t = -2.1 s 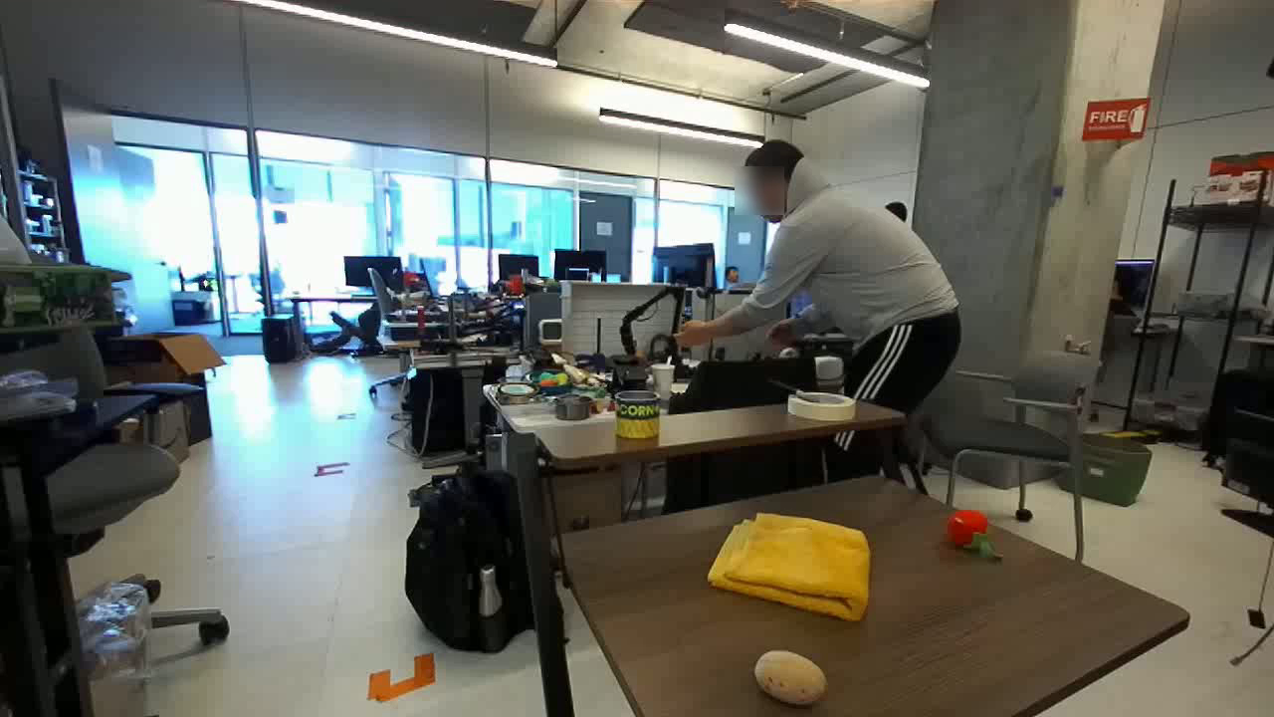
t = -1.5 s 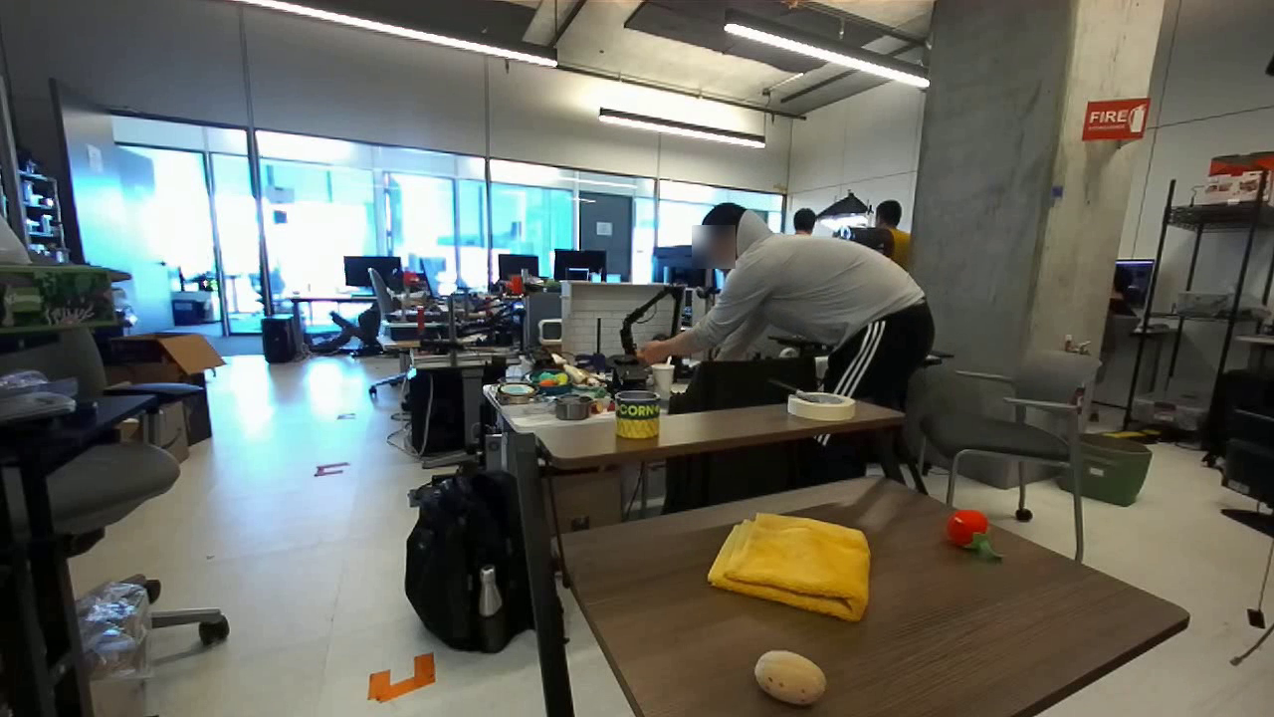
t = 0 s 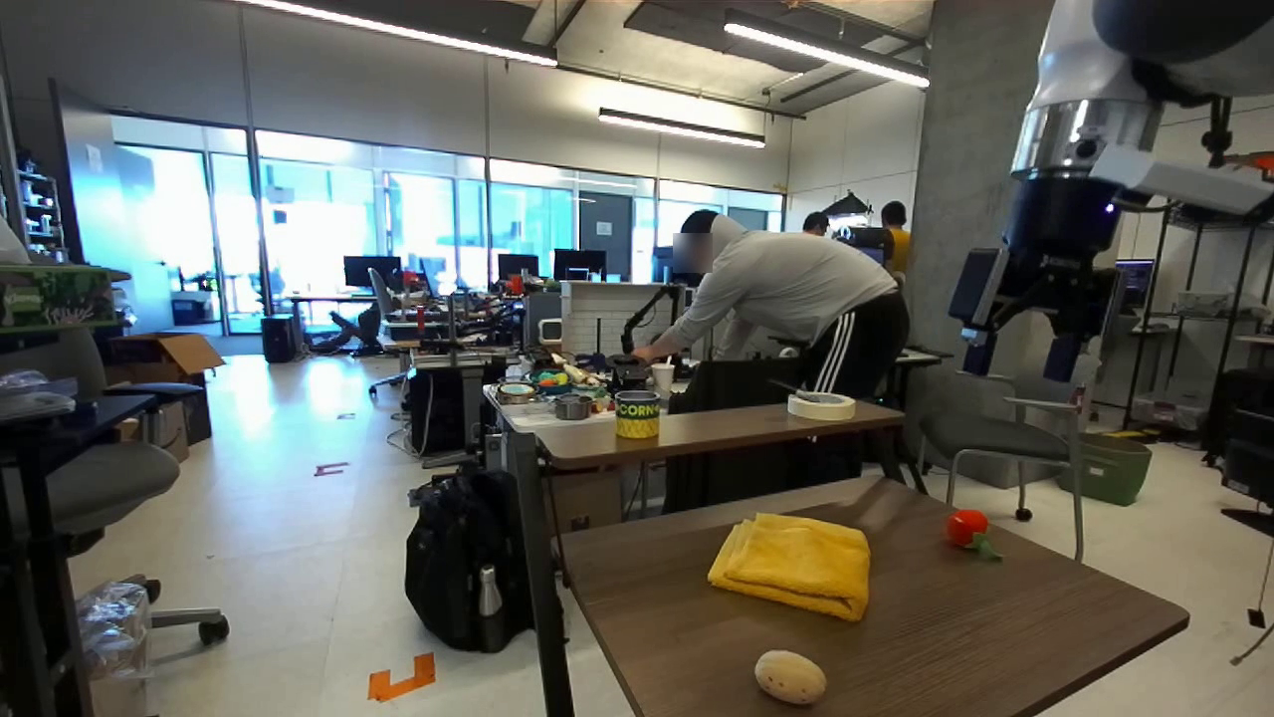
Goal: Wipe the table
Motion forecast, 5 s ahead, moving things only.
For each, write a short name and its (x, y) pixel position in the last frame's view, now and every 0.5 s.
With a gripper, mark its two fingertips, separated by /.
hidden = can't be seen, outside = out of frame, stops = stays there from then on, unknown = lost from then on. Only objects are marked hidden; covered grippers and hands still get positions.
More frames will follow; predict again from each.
beige toy potato: (790, 677) (790, 677) (790, 677) (790, 677) (790, 677) (790, 677) (790, 677) (779, 680) (781, 677) (801, 548) (864, 478)
gripper: (1055, 381)/(977, 376) (1129, 340)/(1073, 307) (1153, 339)/(1097, 304) (1050, 399)/(986, 376) (923, 525)/(856, 530) (898, 578)/(832, 584) (857, 611)/(791, 623) (801, 659)/(737, 689) (786, 694)/(768, 704) (779, 567)/(778, 567) (873, 439)/(873, 439)

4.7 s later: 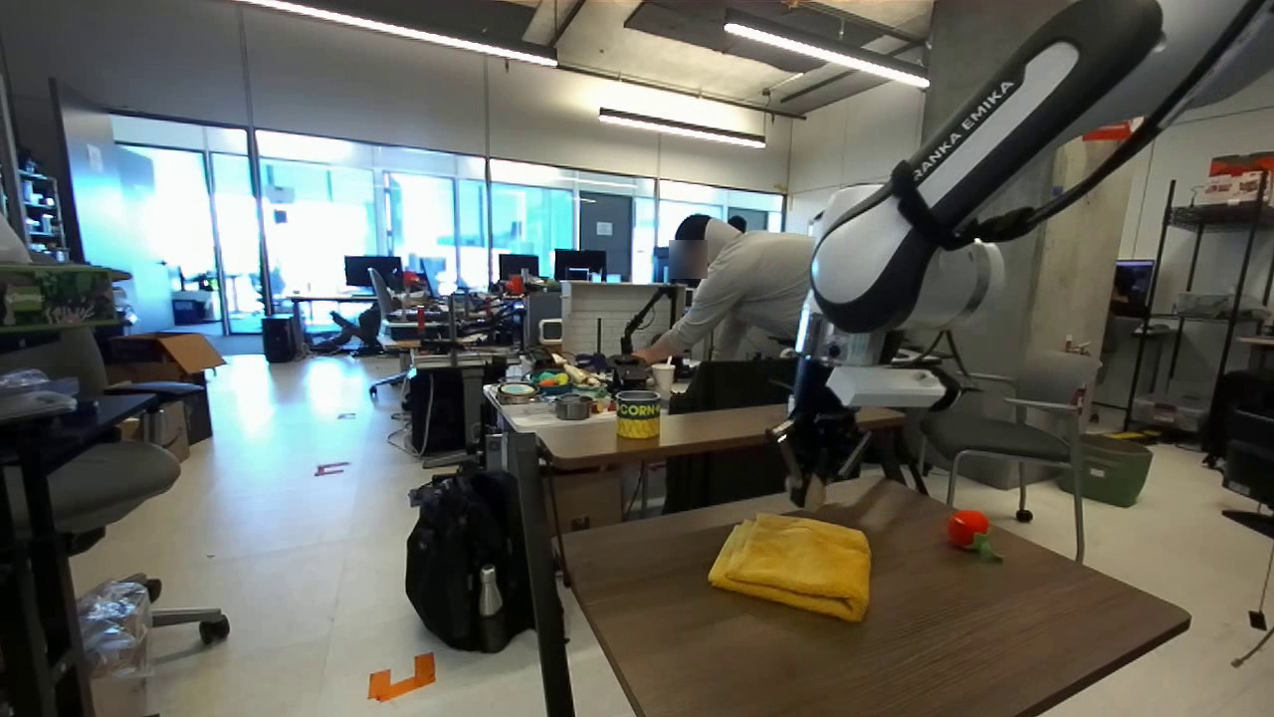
beige toy potato: (810, 490) (891, 473) (951, 471) (950, 502) (939, 507) (925, 506) stops
folded yellow towel: (792, 564) (792, 564) (792, 564) (792, 564) (792, 564) (792, 564) (794, 564) (805, 561) (838, 539) (838, 533) (770, 560)
gripper: (801, 505)/(801, 505) (907, 433)/(907, 433) (953, 488)/(953, 488) (951, 520)/(951, 520) (950, 519)/(922, 513) (899, 480)/(837, 468) (849, 533)/(781, 536) (843, 576)/(777, 585) (877, 534)/(814, 538) (888, 523)/(826, 523) (769, 571)/(702, 561)

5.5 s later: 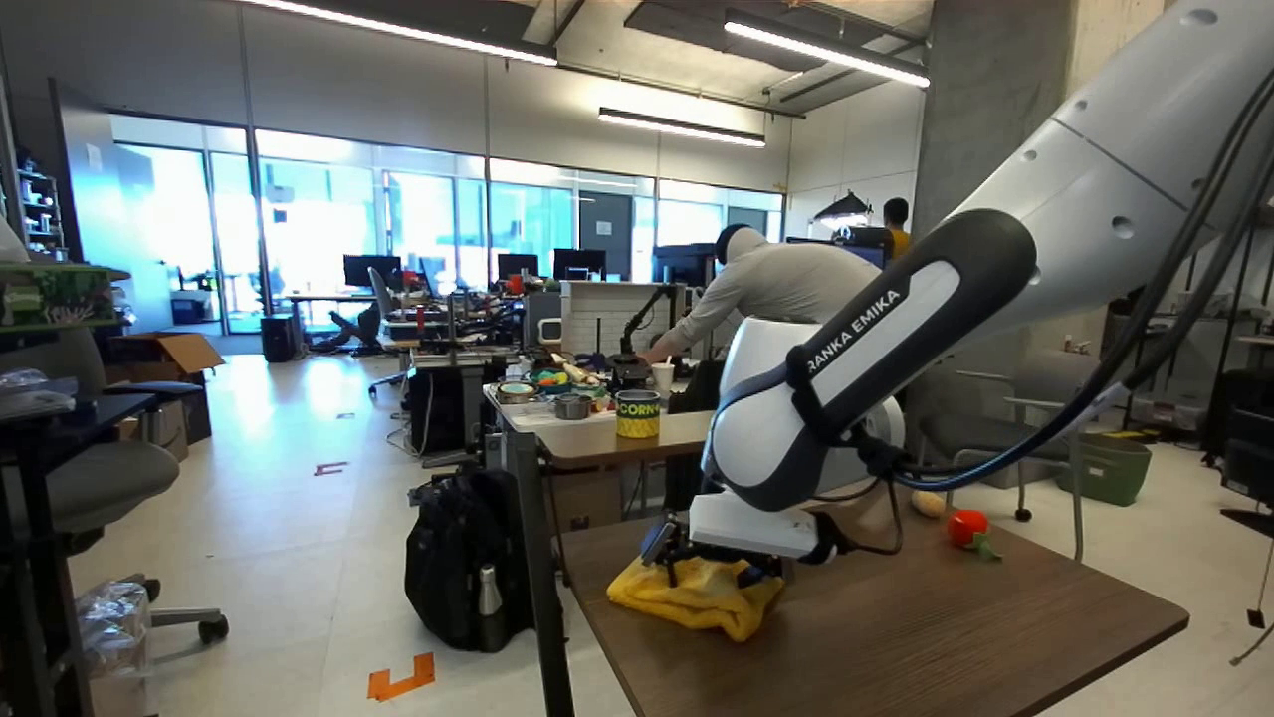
folded yellow towel: (699, 590) (805, 541) (765, 549) (711, 572) (677, 612) (701, 659) (803, 696) (919, 676) (961, 617) (963, 602) (935, 622)
gripper: (739, 601)/(668, 591) (842, 547)/(779, 537) (827, 553)/(764, 544) (734, 581)/(666, 576) (720, 616)/(646, 622) (746, 665)/(670, 686) outside (1008, 622)/(961, 669) (1017, 545)/(972, 583) (992, 580)/(932, 606) (956, 599)/(891, 619)

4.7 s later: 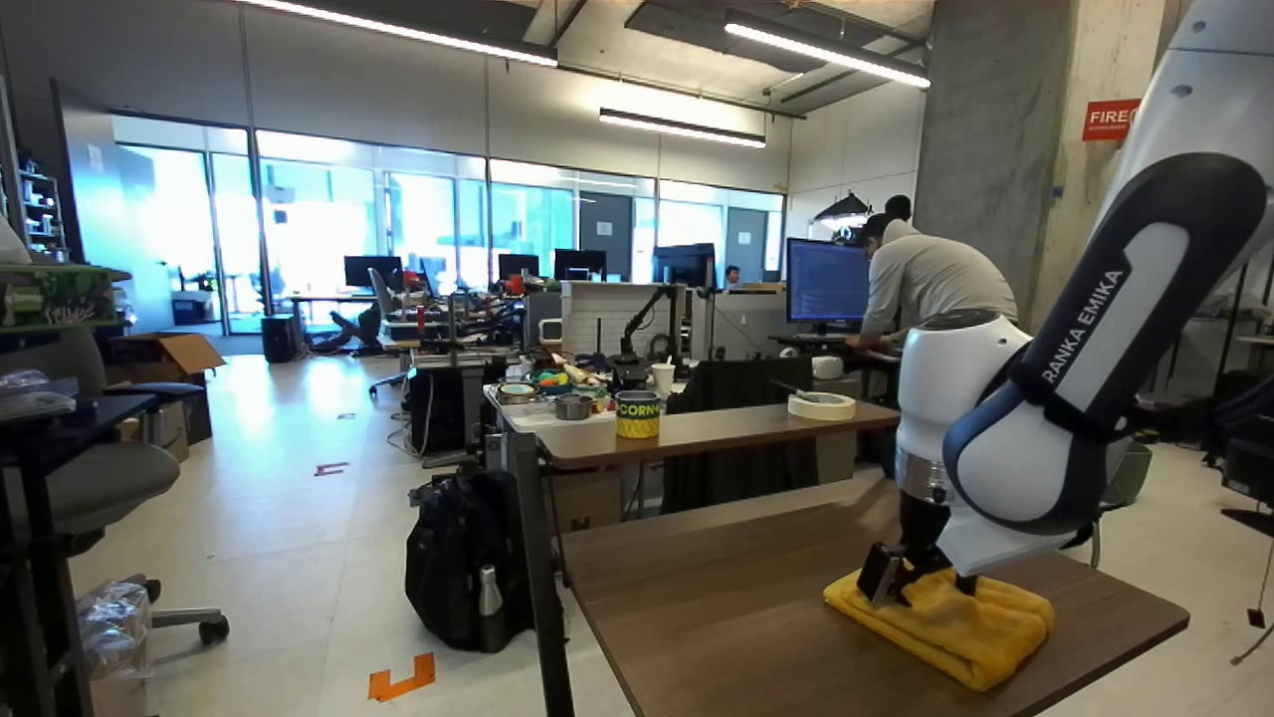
folded yellow towel: (942, 619) (927, 625) (892, 647) (868, 616) (845, 586) (841, 566) (839, 549) (825, 547) (746, 595) (789, 613) (951, 596)
gripper: (963, 598)/(899, 620) (949, 604)/(886, 626) (910, 643)/(848, 666) (943, 534)/(885, 547) (879, 569)/(818, 581) (785, 612)/(717, 629) (819, 546)/(758, 559) (852, 541)/(791, 549) (743, 593)/(675, 601) (793, 611)/(726, 627) (979, 572)/(921, 602)

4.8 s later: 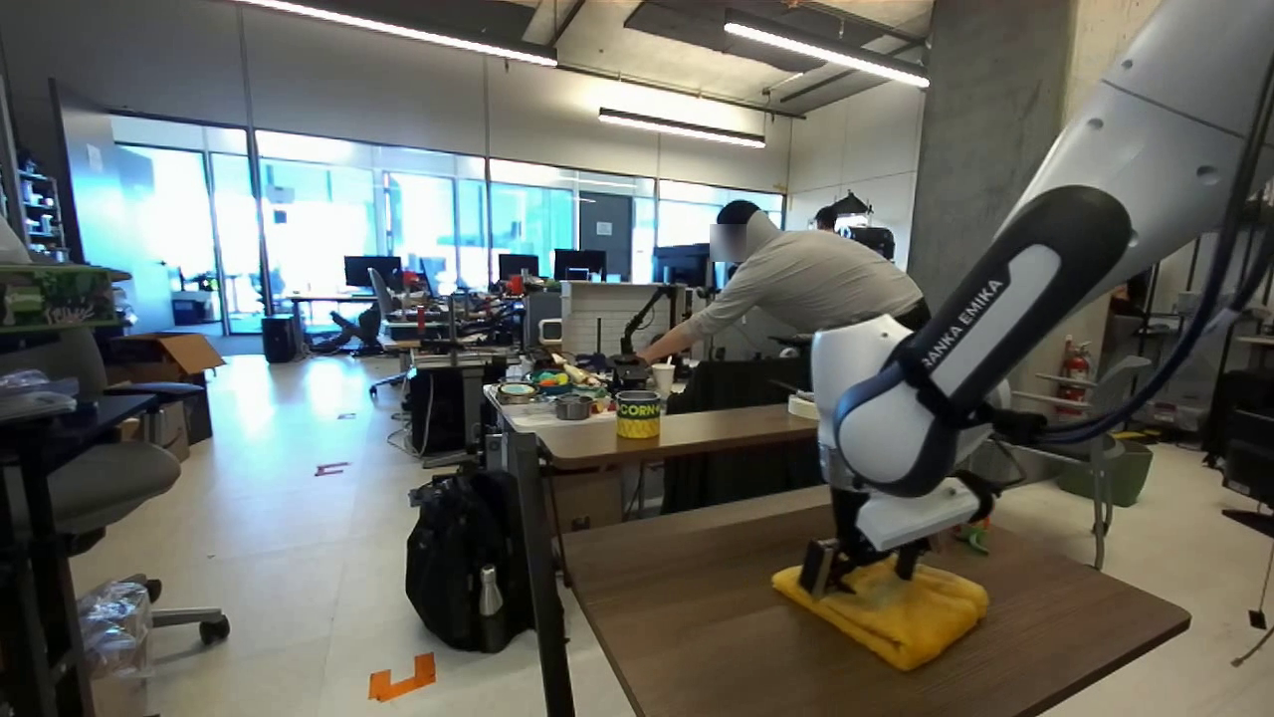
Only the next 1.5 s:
folded yellow towel: (882, 605) (1042, 586) (1009, 617) (898, 639)
gripper: (901, 592)/(841, 616) (1077, 557)/(1019, 591) (1034, 602)/(974, 636) (911, 606)/(850, 634)

